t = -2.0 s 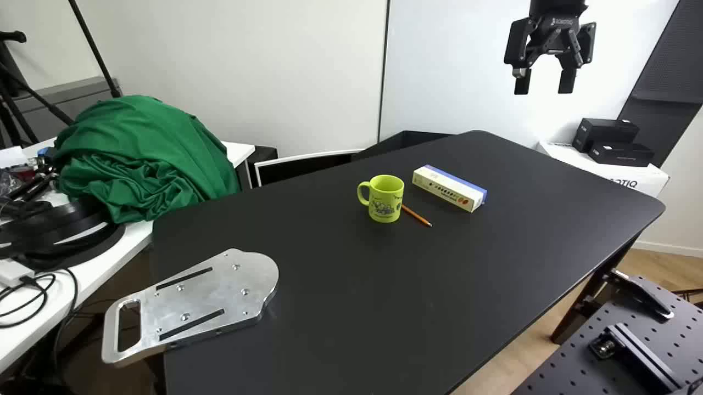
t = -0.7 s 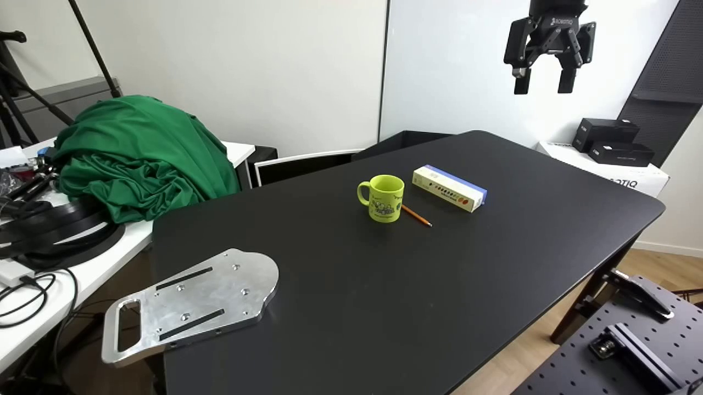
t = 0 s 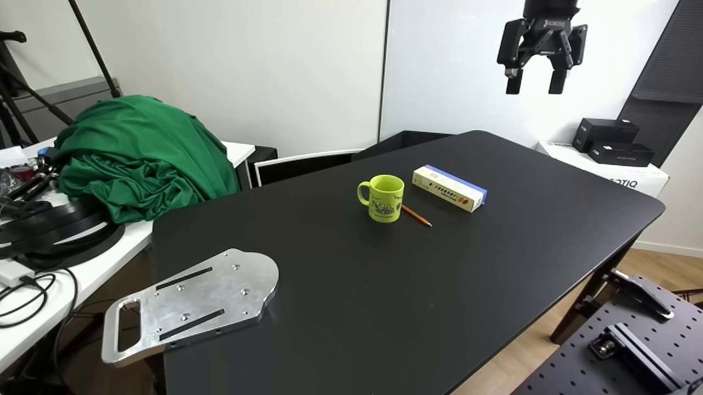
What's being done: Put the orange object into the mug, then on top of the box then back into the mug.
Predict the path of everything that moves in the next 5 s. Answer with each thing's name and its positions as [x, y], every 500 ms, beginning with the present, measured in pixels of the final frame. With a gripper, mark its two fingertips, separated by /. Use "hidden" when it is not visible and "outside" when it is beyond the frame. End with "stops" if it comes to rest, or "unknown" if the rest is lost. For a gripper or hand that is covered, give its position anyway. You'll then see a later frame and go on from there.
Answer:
gripper: [553, 93]/[514, 94] [499, 101]/[465, 101] [453, 119]/[422, 122] [434, 148]/[403, 150] [443, 159]/[412, 161] [458, 175]/[426, 178] [462, 184]/[430, 188] [462, 184]/[430, 188] [457, 194]/[426, 199] [447, 206]/[418, 213] [437, 211]/[412, 219]

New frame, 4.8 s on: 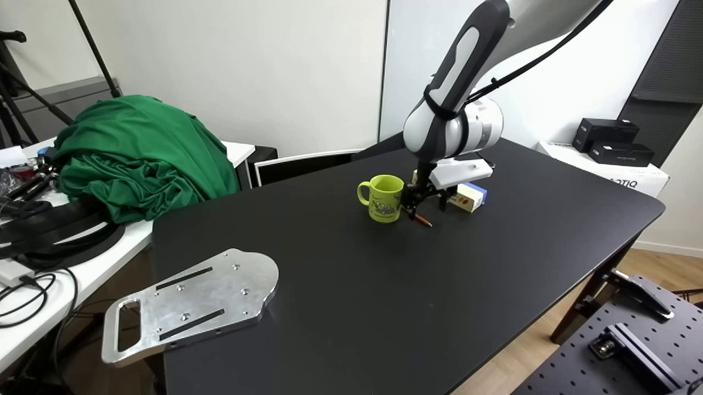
orange pencil: [415, 215] [415, 215] [415, 215] [417, 215] [421, 207] [425, 193] [428, 179] [424, 163] [412, 158] [393, 158] [383, 157]
gripper: [441, 209]/[413, 217] [433, 214]/[415, 220] [441, 212]/[415, 220] [434, 218]/[421, 222] [434, 220]/[429, 221] [442, 213]/[436, 213] [434, 189]/[428, 189] [433, 174]/[426, 172] [411, 157]/[404, 154] [389, 156]/[383, 152] [376, 148]/[370, 145]

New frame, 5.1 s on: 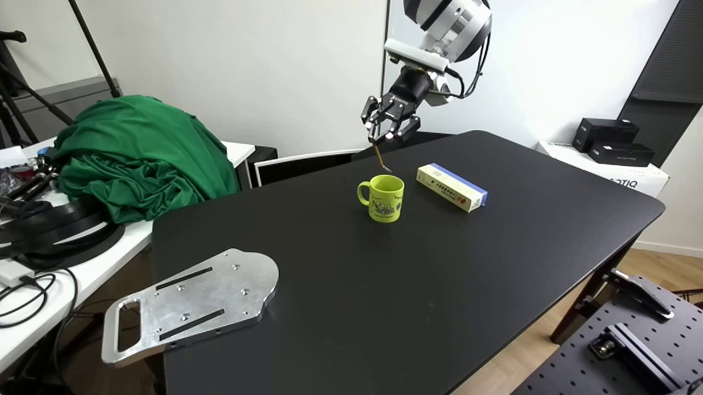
orange pencil: [380, 157] [379, 168] [378, 180] [378, 189] stops
gripper: [375, 147]/[369, 144] [372, 157]/[366, 154] [381, 170]/[368, 164] [394, 172]/[367, 159] [395, 179]/[368, 165] [383, 184]/[359, 168] [372, 188]/[348, 172] [362, 190]/[350, 182] [357, 186]/[356, 185] [363, 181]/[356, 176] [377, 180]/[359, 168]

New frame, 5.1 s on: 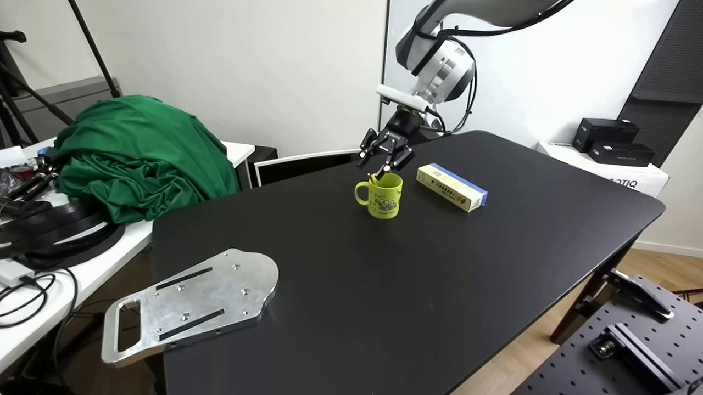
orange pencil: [378, 190] [378, 190] [378, 190] [379, 190] [379, 190] [381, 192] [384, 187] [387, 170] [400, 163] [428, 163] [441, 161]
gripper: [377, 179]/[360, 169] [372, 177]/[369, 175] [376, 181]/[367, 176] [388, 185]/[365, 174] [385, 189]/[368, 181] [377, 188]/[373, 186] [376, 180]/[373, 179] [379, 158]/[376, 157] [388, 149]/[384, 148] [432, 165]/[428, 164] [451, 166]/[448, 166]

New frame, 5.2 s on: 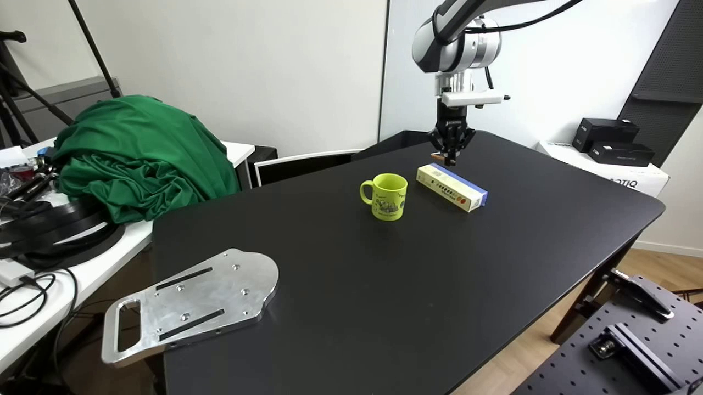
orange pencil: [443, 160] [447, 165] [450, 175] [451, 181] stops
gripper: [452, 165]/[449, 166] [457, 172]/[455, 173] [465, 180]/[463, 180] [474, 180]/[459, 183] [480, 173]/[452, 176] [473, 166]/[445, 166] [468, 163]/[441, 163] [464, 169]/[437, 169] [459, 173]/[435, 174] [452, 174]/[442, 175] [449, 174]/[447, 174]

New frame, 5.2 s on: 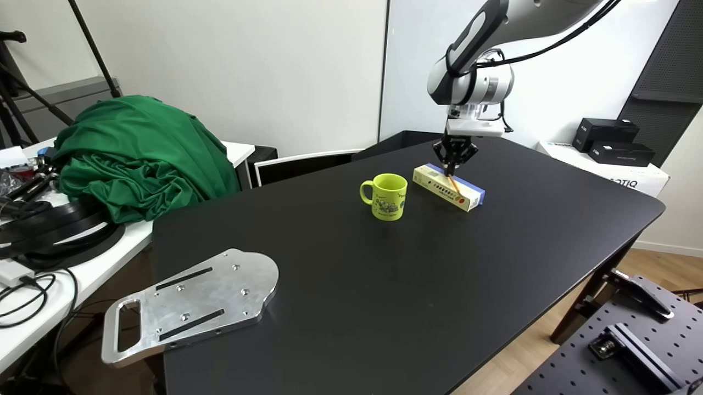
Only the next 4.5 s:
orange pencil: [454, 182] [440, 165] [424, 154] [398, 150] [381, 149] [380, 152] [382, 159] [384, 168] [383, 177] [383, 186]
gripper: [450, 174]/[448, 174] [446, 163]/[444, 162] [426, 153]/[424, 152] [402, 156]/[399, 154] [387, 158]/[384, 157] [385, 162]/[383, 160] [389, 171]/[387, 169] [391, 182]/[387, 179] [398, 185]/[382, 174] [401, 179]/[379, 163]

